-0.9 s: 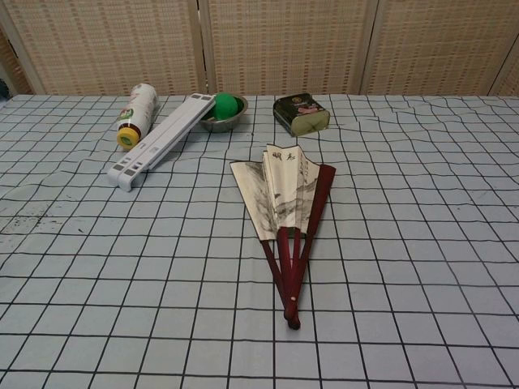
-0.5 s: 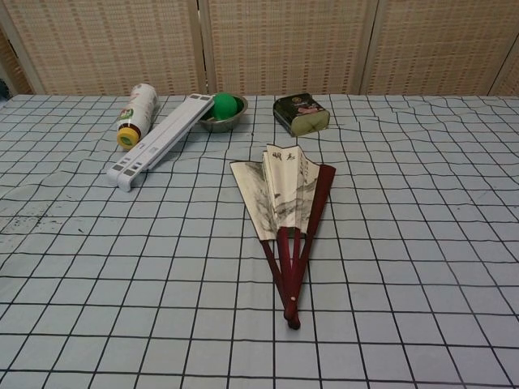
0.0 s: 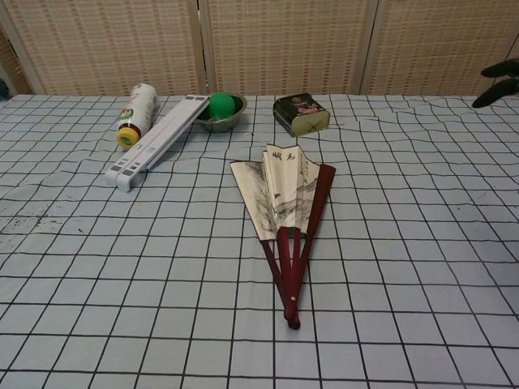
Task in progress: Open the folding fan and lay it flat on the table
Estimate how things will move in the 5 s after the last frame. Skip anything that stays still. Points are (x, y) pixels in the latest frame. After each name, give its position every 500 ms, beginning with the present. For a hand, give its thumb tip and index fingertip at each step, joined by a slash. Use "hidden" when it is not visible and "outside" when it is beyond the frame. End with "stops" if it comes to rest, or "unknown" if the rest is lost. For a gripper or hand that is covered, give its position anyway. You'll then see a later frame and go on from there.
paper folding fan with dark red ribs: (285, 216) (285, 216) (284, 216) (277, 215) (270, 191) (235, 120) (172, 89) (149, 91) (154, 94) (174, 90) (206, 96)
white bottle with yellow cap: (136, 115) (135, 116) (135, 116) (135, 116) (135, 116) (135, 116) (135, 116) (135, 116) hidden hidden (123, 116)
white folded plastic stand: (157, 139) (147, 148) stops
small steel bowl: (220, 113) (203, 102) (204, 103) (204, 103) (204, 103) (204, 103) hidden hidden hidden hidden hidden
green ball: (221, 106) (195, 109) (197, 109) (198, 109) (198, 109) (198, 109) hidden hidden hidden hidden hidden
left robot hand: outside outside outside outside outside (32, 216)/(60, 148) (108, 158)/(111, 106) (127, 132)/(115, 95) (114, 124)/(104, 97) (76, 127)/(71, 104) (53, 120)/(51, 106)
right robot hand: (517, 166)/(474, 105) (371, 201)/(344, 154) (334, 218)/(311, 182) (310, 217)/(295, 204) (298, 182)/(288, 188) (274, 114)/(264, 122) (214, 81)/(205, 87) (188, 83)/(178, 90) (189, 82)/(178, 90) (230, 59)/(219, 70) (282, 41)/(270, 60)

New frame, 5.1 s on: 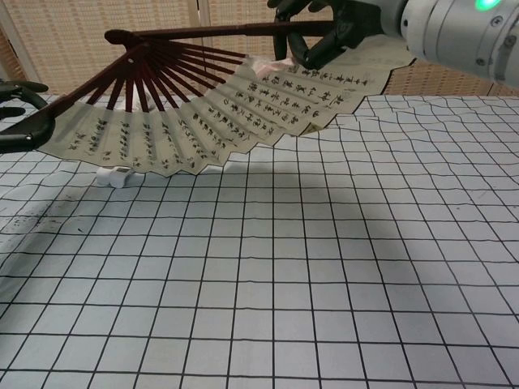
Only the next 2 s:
paper folding fan with dark red ribs: (212, 97) (229, 118) (277, 195) (308, 238) (308, 238)
green ball: hidden (231, 111) (230, 112) (217, 112) (216, 112)
left robot hand: (49, 118)/(48, 106) (49, 141)/(49, 128) (50, 183)/(61, 151) (53, 190)/(63, 150) outside
right robot hand: (293, 38)/(281, 58) (335, 80)/(322, 102) (413, 203)/(378, 197) (483, 283)/(413, 195) (517, 223)/(483, 152)

